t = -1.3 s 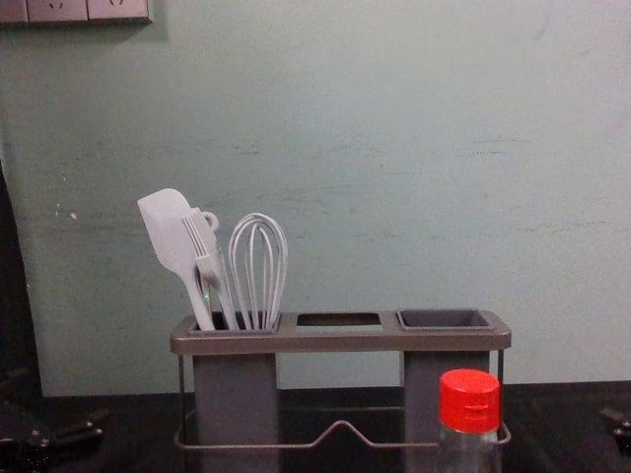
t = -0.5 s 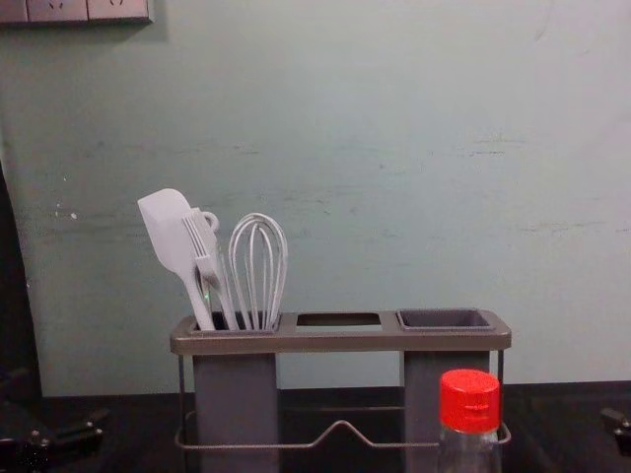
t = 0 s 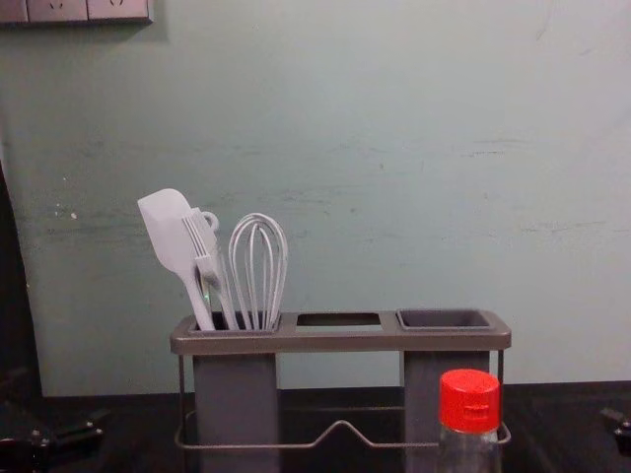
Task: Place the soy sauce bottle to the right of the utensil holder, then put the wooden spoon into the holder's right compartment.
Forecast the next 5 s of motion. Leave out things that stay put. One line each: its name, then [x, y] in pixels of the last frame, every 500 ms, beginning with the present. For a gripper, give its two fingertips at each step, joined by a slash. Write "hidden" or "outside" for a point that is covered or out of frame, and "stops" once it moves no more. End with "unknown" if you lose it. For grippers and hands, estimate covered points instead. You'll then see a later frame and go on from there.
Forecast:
right gripper: [604, 417]/[629, 379] [611, 426]/[629, 386] [618, 436]/[629, 393] [627, 450]/[629, 404] [591, 450]/[629, 401] [547, 445]/[619, 394] [465, 417]/[557, 366] [442, 416]/[531, 368] [419, 415]/[505, 370] [396, 414]/[479, 372] [418, 401]/[474, 372]

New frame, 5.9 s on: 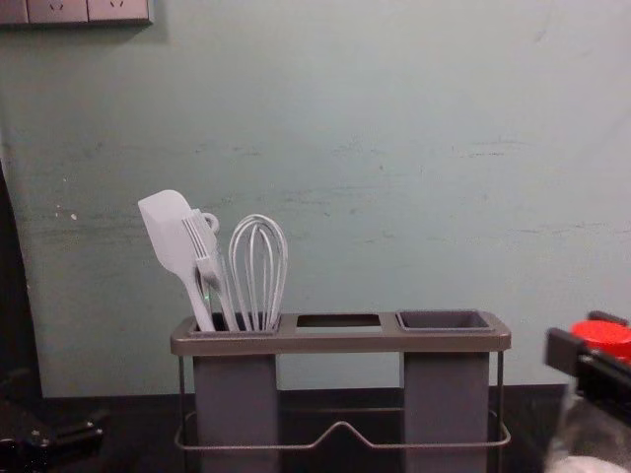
soy sauce bottle with red cap: [595, 406] [621, 419] [595, 399] [569, 395] [558, 397] [554, 399] stops
right gripper: [552, 348]/[595, 324] [613, 323]/[629, 305] [572, 314]/[606, 298] [541, 311]/[574, 297] [529, 314]/[562, 300] [528, 302]/[573, 285] [518, 269]/[588, 244] [459, 300]/[542, 261] [373, 402]/[463, 361] [330, 471]/[414, 447] [331, 471]/[415, 443]

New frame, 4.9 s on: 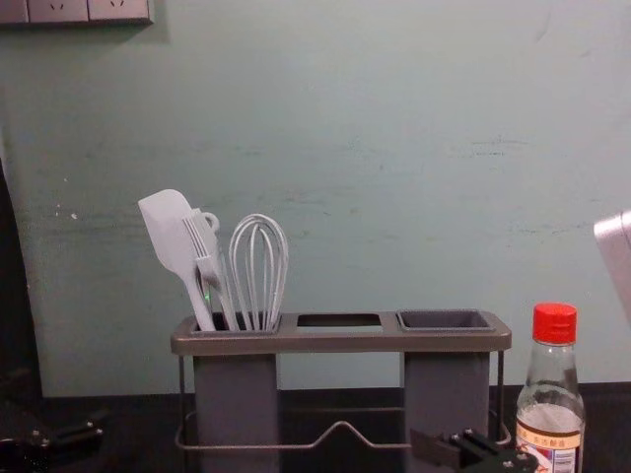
right gripper: [331, 471]/[415, 443] [332, 471]/[416, 441] [332, 471]/[416, 441] [332, 471]/[416, 441] [332, 471]/[416, 441] [340, 471]/[427, 454] outside outside outside outside outside

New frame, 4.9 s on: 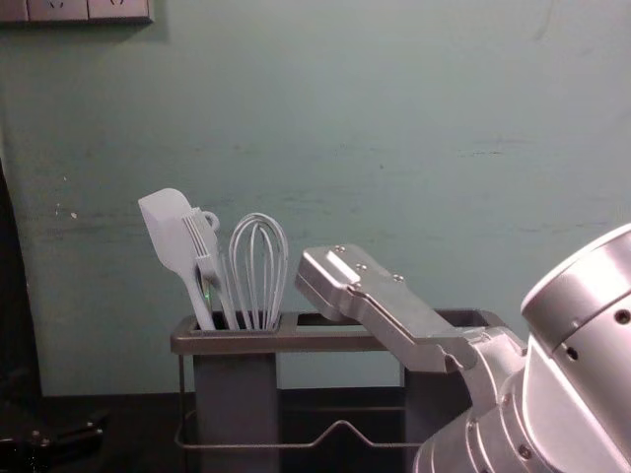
wooden spoon: hidden hidden hidden hidden [340, 447] [412, 380] [526, 311] [544, 290] [521, 250] [488, 205] [455, 160]
right gripper: outside outside outside outside [288, 459]/[381, 446] [338, 383]/[436, 336] [433, 291]/[529, 243] [460, 274]/[560, 229] [439, 222]/[535, 182] [405, 161]/[496, 126] [372, 100]/[456, 70]

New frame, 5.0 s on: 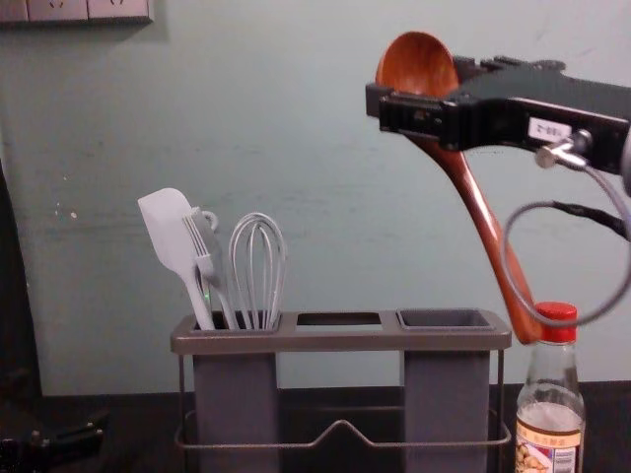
wooden spoon: [455, 160] [436, 143] [435, 180] [433, 233] [435, 267] [429, 276] [422, 289] [414, 309] stops
right gripper: [372, 100]/[456, 70] [374, 78]/[456, 60] [379, 114]/[461, 100] [383, 166]/[463, 153] [387, 199]/[466, 187] [381, 208]/[460, 194] [379, 208]/[462, 192] [394, 182]/[482, 165] [426, 121]/[515, 101] [457, 60]/[547, 38] [523, 40]/[602, 13]

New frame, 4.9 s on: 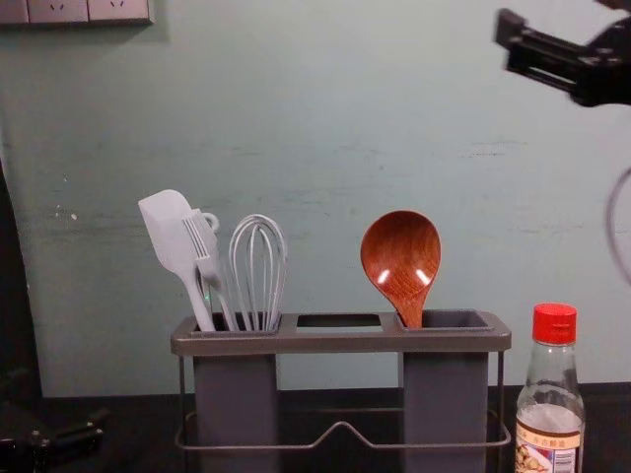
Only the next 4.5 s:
right gripper: [503, 26]/[595, 0] [604, 98]/[629, 67] outside [613, 322]/[629, 294] [593, 350]/[629, 320] [599, 356]/[629, 326] stops

